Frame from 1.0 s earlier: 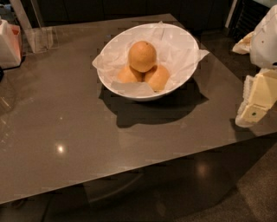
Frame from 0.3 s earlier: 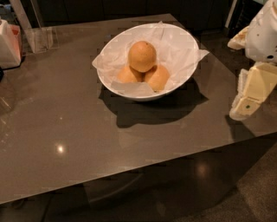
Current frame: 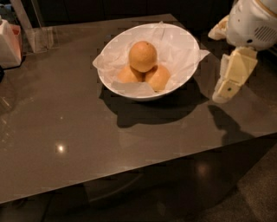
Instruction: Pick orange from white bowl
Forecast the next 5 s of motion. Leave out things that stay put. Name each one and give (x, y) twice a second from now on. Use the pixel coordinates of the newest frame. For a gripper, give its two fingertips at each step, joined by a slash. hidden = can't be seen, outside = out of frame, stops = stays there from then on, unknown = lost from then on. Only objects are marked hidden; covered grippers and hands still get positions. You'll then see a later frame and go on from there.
orange: (142, 56) (142, 56) (142, 56) (142, 56) (142, 56) (142, 56) (142, 56) (142, 56) (142, 55) (140, 52) (139, 45)
robot gripper: (219, 99)/(210, 36) (195, 79)/(185, 21) (195, 75)/(187, 16) (179, 76)/(173, 25) (166, 77)/(160, 32) (155, 78)/(148, 36) (147, 79)/(141, 40) (143, 74)/(140, 42) (141, 72)/(139, 43) (139, 69)/(138, 39) (139, 65)/(137, 30)

